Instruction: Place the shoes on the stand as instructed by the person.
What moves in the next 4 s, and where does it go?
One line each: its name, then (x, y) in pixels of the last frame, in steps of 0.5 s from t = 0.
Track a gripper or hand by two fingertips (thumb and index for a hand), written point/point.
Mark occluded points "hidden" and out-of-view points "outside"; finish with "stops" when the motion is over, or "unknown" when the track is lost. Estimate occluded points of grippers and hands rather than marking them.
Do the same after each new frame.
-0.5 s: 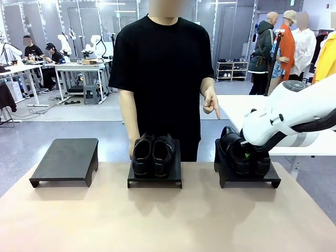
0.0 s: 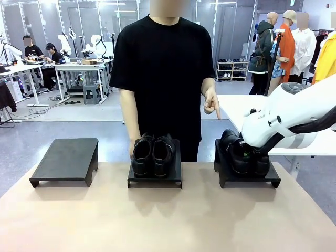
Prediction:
human hand on the left: (138, 154)/(133, 159) (138, 154)/(134, 158) (139, 153)/(134, 157) (139, 153)/(135, 157) (138, 153)/(134, 157) (137, 153)/(133, 157) (135, 152)/(131, 156) (136, 151)/(132, 155) (139, 146)/(134, 150)
human hand on the right: (206, 106)/(219, 119) (206, 106)/(220, 118) (206, 105)/(220, 118) (206, 105)/(220, 118) (203, 133)/(208, 136) (202, 149)/(206, 151) (199, 151)/(203, 154) (202, 150)/(205, 153) (200, 154)/(203, 156)
robot's right gripper: (252, 155)/(243, 155) (258, 153)/(240, 153) (261, 151)/(240, 151) (261, 151)/(240, 152) (261, 151)/(240, 152) (270, 145)/(248, 141) (313, 164)/(297, 148) outside outside

